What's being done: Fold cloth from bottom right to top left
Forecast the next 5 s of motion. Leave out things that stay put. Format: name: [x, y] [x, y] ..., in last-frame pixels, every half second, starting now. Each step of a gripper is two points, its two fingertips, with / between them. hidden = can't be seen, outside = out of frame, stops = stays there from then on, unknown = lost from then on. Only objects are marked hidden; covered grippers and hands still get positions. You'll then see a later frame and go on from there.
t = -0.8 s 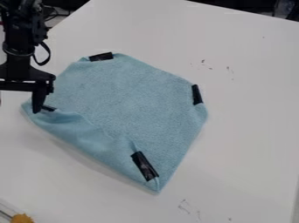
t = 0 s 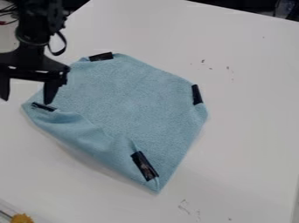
light blue cloth: [121, 114] [121, 114] [121, 114] [121, 114] [121, 114] [118, 115] [116, 117] [116, 117] [116, 117] [114, 117] [114, 112]
black robot gripper: [5, 100]/[47, 104] [54, 130]/[96, 133] [103, 159]/[145, 162] [118, 165]/[159, 169] [131, 171]/[164, 174] [121, 176]/[150, 176] [111, 169]/[152, 169] [106, 175]/[147, 175] [111, 178]/[143, 179] [117, 177]/[135, 178] [125, 160]/[133, 161]

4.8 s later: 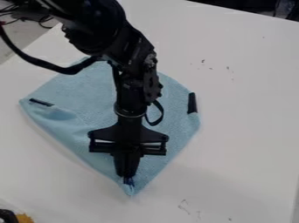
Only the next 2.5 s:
light blue cloth: [114, 116] [114, 106] [114, 96] [114, 86] [114, 81] [114, 83]
black robot gripper: [121, 176]/[130, 177] [130, 136]/[138, 136] [139, 95]/[146, 96] [140, 76]/[147, 78] [137, 69]/[151, 72] [138, 58]/[166, 64]

